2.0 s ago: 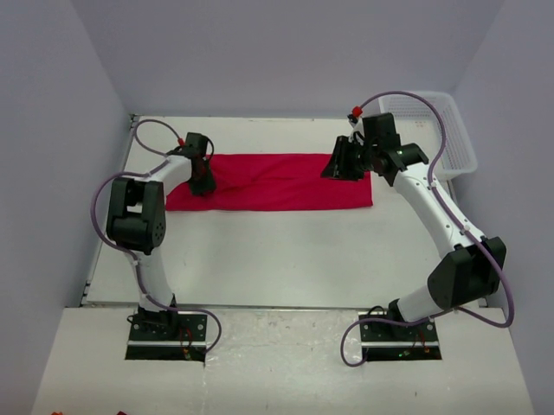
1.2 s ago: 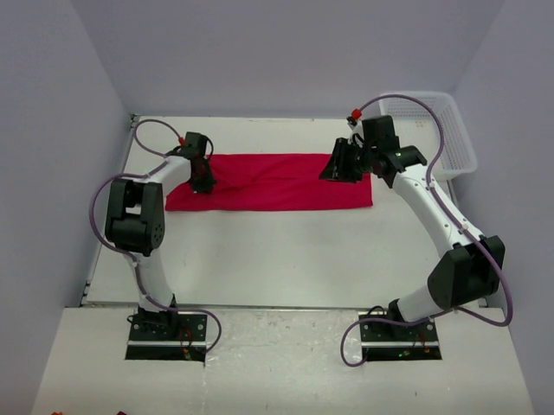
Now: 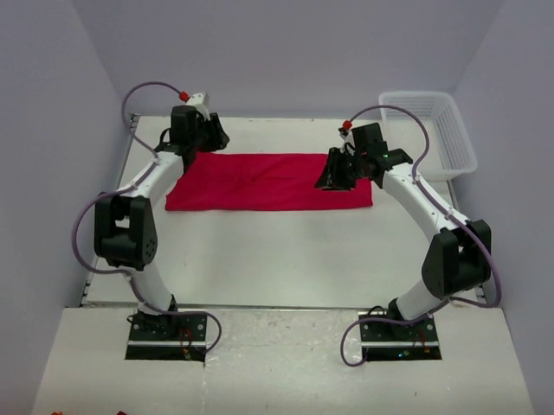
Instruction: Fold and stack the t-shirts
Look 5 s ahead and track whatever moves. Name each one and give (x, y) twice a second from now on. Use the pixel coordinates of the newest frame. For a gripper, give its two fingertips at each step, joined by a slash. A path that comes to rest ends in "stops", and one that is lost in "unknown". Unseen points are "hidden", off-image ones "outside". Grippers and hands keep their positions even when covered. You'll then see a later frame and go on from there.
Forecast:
red t-shirt: (272, 182) (272, 182) (272, 182) (272, 182) (272, 182) (271, 192) (270, 202) stops
robot's left gripper: (218, 141)/(229, 139) (217, 162)/(217, 162) (219, 171)/(219, 171) (222, 175)/(222, 175) (222, 165)/(222, 165) (233, 157)/(233, 157) (237, 154)/(237, 154) (234, 121)/(234, 121) (238, 173)/(238, 173) (251, 160)/(251, 160) (272, 159)/(272, 159)
robot's right gripper: (316, 186)/(322, 188) (334, 171)/(334, 171) (333, 200)/(333, 200) (331, 202)/(331, 202) (323, 213)/(323, 213) (297, 242)/(297, 242) (271, 255)/(271, 255) (296, 220)/(296, 220) (316, 238)/(316, 238) (308, 241)/(308, 241) (278, 257)/(278, 257)

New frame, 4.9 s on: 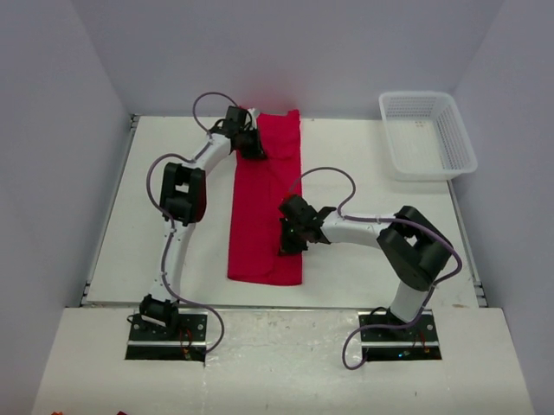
robot's left gripper: (267, 157)/(267, 157) (269, 164)/(269, 164) (252, 129)/(257, 128) (228, 220)/(236, 219) (232, 253)/(241, 252) (237, 278)/(245, 277) (239, 282)/(247, 281) (234, 287)/(242, 286) stops
robot's right gripper: (281, 255)/(281, 255) (279, 258)/(279, 258) (288, 257)/(295, 256) (305, 263)/(322, 262) (304, 281)/(319, 281) (302, 281)/(317, 282) (302, 280)/(317, 281) (302, 280)/(317, 281) (302, 280)/(317, 282) (306, 287)/(322, 289) (302, 285)/(312, 287)

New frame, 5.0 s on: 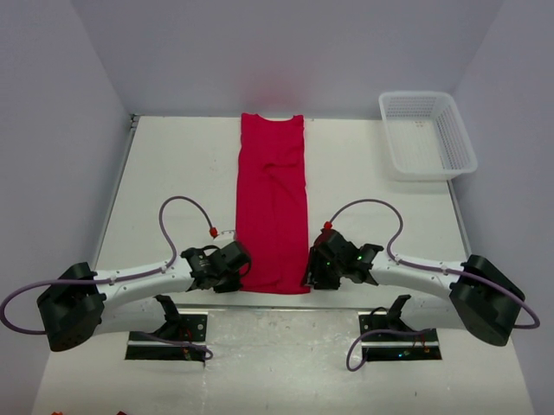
red t-shirt: (273, 206) (273, 208) (273, 209) (273, 208) (273, 205) (273, 196) (272, 180) (270, 177) (269, 175) stops
robot's left gripper: (238, 287)/(238, 287) (237, 287)/(237, 287) (234, 290)/(234, 290) (239, 283)/(239, 283) (239, 281)/(239, 281) (248, 247)/(248, 247) (232, 210)/(232, 210) (237, 193)/(237, 193) (237, 174)/(237, 174) (238, 168)/(249, 167) (227, 147)/(227, 147)
robot's right gripper: (302, 285)/(313, 287) (307, 288)/(307, 288) (312, 288)/(312, 288) (311, 289)/(311, 289) (313, 282)/(313, 282) (304, 254)/(304, 254) (308, 211)/(308, 211) (305, 191)/(305, 191) (301, 168)/(301, 168) (290, 168)/(311, 166) (310, 165)/(310, 165)

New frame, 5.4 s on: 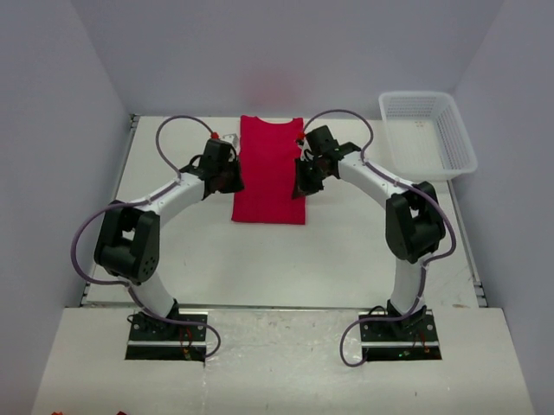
red t-shirt: (270, 172) (270, 172) (269, 173) (268, 175) (263, 187) (269, 215) (263, 228) stops
robot's left gripper: (245, 187)/(245, 187) (247, 179)/(247, 179) (250, 176)/(250, 176) (246, 180)/(246, 180) (242, 195)/(242, 195) (247, 219)/(247, 219) (240, 239)/(240, 239) (240, 204)/(246, 203) (238, 251)/(244, 249) (238, 274)/(244, 272) (237, 277)/(243, 275)
robot's right gripper: (293, 196)/(293, 196) (286, 203)/(286, 203) (288, 209)/(288, 209) (290, 221)/(290, 221) (290, 236)/(290, 236) (291, 267)/(291, 267) (295, 280)/(295, 280) (280, 270)/(297, 266) (304, 283)/(328, 282) (305, 282)/(320, 283) (302, 280)/(312, 281)

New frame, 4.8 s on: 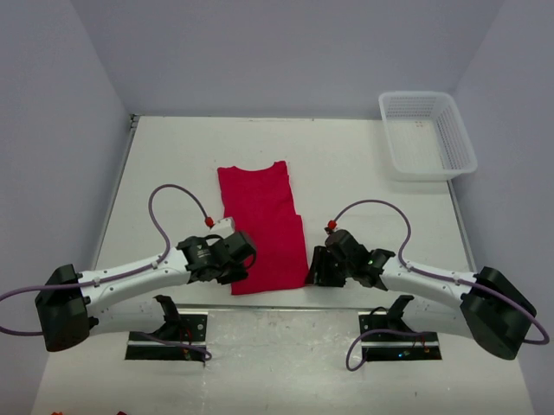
red t-shirt: (262, 229) (263, 229) (265, 231) (266, 232) (267, 232) (268, 234) (269, 238) (267, 235) (264, 224) (262, 213) (261, 210)
robot's left gripper: (239, 276)/(245, 274) (235, 279)/(241, 277) (233, 293)/(240, 291) (231, 297)/(240, 295) (235, 299)/(245, 295) (246, 296)/(246, 296) (241, 296)/(241, 296) (232, 297)/(232, 297) (232, 233)/(232, 233) (223, 193)/(223, 193) (207, 167)/(232, 161)
robot's right gripper: (305, 282)/(317, 284) (307, 281)/(308, 281) (309, 282)/(309, 282) (310, 283)/(310, 283) (312, 283)/(312, 283) (313, 285)/(313, 285) (315, 291)/(315, 291) (309, 285)/(309, 285) (298, 233)/(298, 233) (293, 181)/(293, 181) (285, 157)/(308, 156)

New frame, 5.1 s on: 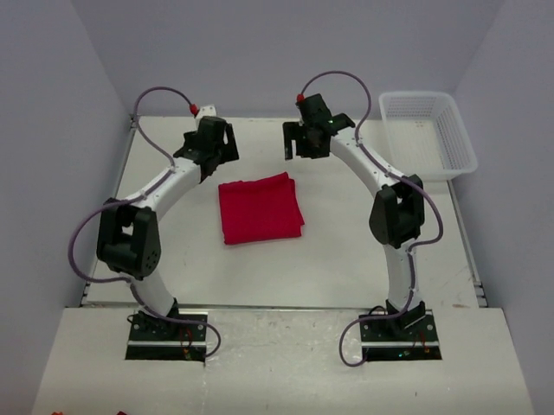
robot's left gripper: (206, 157)/(231, 151) (239, 175)/(239, 175) (245, 200)/(246, 200) (239, 221)/(240, 221) (237, 233)/(238, 233) (238, 233)/(238, 233) (238, 233)/(239, 233) (238, 233)/(239, 233) (242, 232)/(243, 232) (242, 222)/(244, 222) (272, 165)/(272, 165)
robot's right gripper: (287, 157)/(310, 156) (273, 172)/(285, 171) (283, 175)/(299, 174) (280, 178)/(292, 177) (277, 171)/(284, 170) (277, 184)/(287, 184) (281, 180)/(290, 180) (285, 181)/(285, 181) (279, 164)/(279, 164) (272, 163)/(295, 158) (298, 189)/(298, 189)

